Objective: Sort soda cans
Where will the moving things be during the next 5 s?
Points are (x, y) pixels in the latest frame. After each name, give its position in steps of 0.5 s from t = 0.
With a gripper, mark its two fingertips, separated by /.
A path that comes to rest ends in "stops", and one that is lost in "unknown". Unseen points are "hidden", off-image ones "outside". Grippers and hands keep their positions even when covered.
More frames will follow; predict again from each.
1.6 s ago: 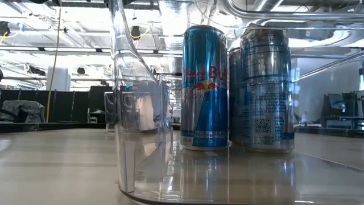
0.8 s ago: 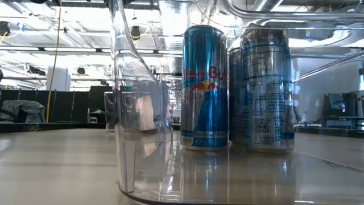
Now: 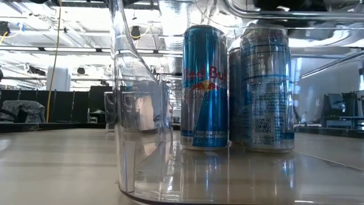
robot's left gripper: outside outside outside (143, 3)/(147, 0) (142, 5)/(147, 2) (149, 5)/(154, 3) (149, 7)/(154, 6) (148, 15)/(153, 15) (145, 24)/(150, 25) (144, 27)/(149, 27) (141, 29)/(147, 30)
robot's right gripper: (255, 27)/(273, 30) (226, 52)/(242, 50) (209, 65)/(224, 65) (211, 87)/(222, 88) (215, 97)/(226, 98) (213, 94)/(225, 97) (214, 70)/(227, 76) (242, 77)/(249, 82) (238, 98)/(240, 99) (234, 105)/(235, 105) (230, 102)/(231, 102)

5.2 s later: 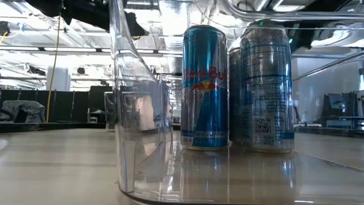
robot's left gripper: (141, 33)/(147, 34) (141, 44)/(146, 43) (115, 36)/(114, 25) (88, 17)/outside outside outside outside outside outside outside outside
robot's right gripper: (234, 95)/(236, 96) (241, 44)/(243, 48) (230, 35)/(232, 40) (214, 36)/(216, 41) (209, 19)/(211, 25) (209, 17)/(210, 23) (209, 10)/(210, 17) (209, 9)/(210, 16) (209, 7)/(210, 14) (209, 6)/(210, 13) outside/(226, 4)

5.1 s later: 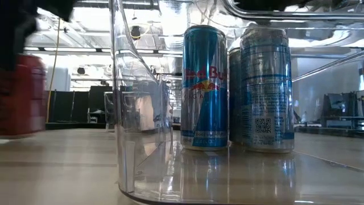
robot's left gripper: (10, 67)/(1, 67) (102, 67)/(104, 62) (159, 48)/(165, 40) (201, 66)/(204, 60) (224, 78)/(225, 72) (219, 84)/(219, 79) (222, 87)/(222, 83) (219, 86)/(218, 83) (207, 48)/(206, 38) (196, 72)/(194, 65) (193, 59)/(193, 53)
robot's right gripper: (232, 0)/(231, 9) (251, 22)/(251, 28) (265, 46)/(267, 51) (298, 64)/(300, 68) (303, 63)/(304, 68) (278, 56)/(277, 62) (266, 80)/(266, 83) (254, 65)/(254, 70) (230, 58)/(232, 70) (210, 81)/(215, 87) (199, 96)/(205, 99)

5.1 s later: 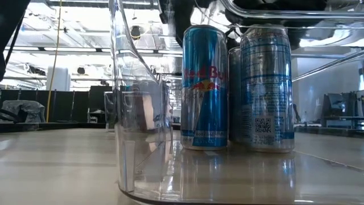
robot's left gripper: (191, 57)/(192, 51) (174, 12)/(180, 3) outside outside outside outside (129, 22)/(137, 19) (102, 66)/(109, 66) (84, 91)/(90, 94) (84, 86)/(90, 89) (84, 85)/(89, 87)
robot's right gripper: (199, 96)/(205, 98) (211, 72)/(215, 77) (246, 45)/(250, 51) (248, 78)/(255, 82) (236, 99)/(243, 100) (234, 88)/(244, 91) (258, 84)/(272, 88) (275, 116)/(278, 117) (267, 123)/(268, 123) (270, 117)/(270, 117) (257, 120)/(257, 120)

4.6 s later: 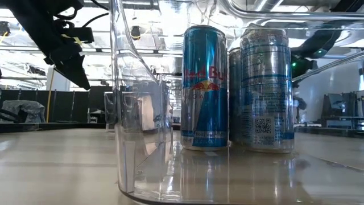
clear bin with red cans: hidden hidden hidden hidden hidden (207, 113) (203, 113) (198, 113) (194, 113) stops
robot's right gripper: (264, 115)/(264, 115) (254, 120)/(254, 120) (246, 115)/(246, 115) (236, 108)/(236, 108) (238, 113)/(238, 113) (223, 119)/(223, 119) (212, 116)/(212, 116) (214, 85)/(214, 85) (190, 75)/(190, 75) (176, 92)/(176, 92) (182, 94)/(182, 94)

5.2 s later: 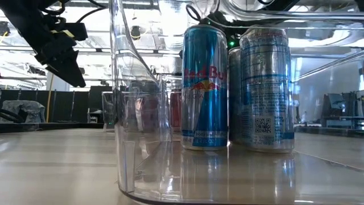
clear bin with blue cans: (242, 100) (242, 100) (242, 100) (242, 100) (257, 99) (280, 97) (288, 89) (288, 89) (288, 89) (285, 92) (284, 95)
blue Red Bull can: (205, 88) (205, 88) (205, 88) (205, 88) (219, 88) (241, 89) (250, 93) (250, 93) (249, 93) (242, 95) (236, 97)
silver and blue can with QR code: (267, 90) (267, 90) (267, 90) (267, 90) (277, 90) (293, 91) (305, 94) (304, 94) (304, 94) (293, 96) (283, 98)
silver and blue can: (246, 96) (246, 96) (246, 96) (246, 96) (256, 96) (271, 97) (281, 100) (280, 100) (280, 100) (271, 101) (262, 102)
robot's left gripper: (79, 85)/(85, 86) (79, 85)/(85, 84) (106, 85)/(101, 76) (127, 107)/(119, 97) (155, 129)/(152, 126) (183, 133)/(194, 131) (190, 131)/(203, 129) (174, 109)/(170, 96) (184, 72)/(187, 36) (200, 80)/(212, 63) (211, 82)/(222, 71)
robot's right gripper: (181, 93)/(181, 93) (187, 55)/(187, 55) (264, 30)/(265, 31) outside (351, 30)/(350, 33) outside outside outside outside outside (355, 74)/(355, 74)

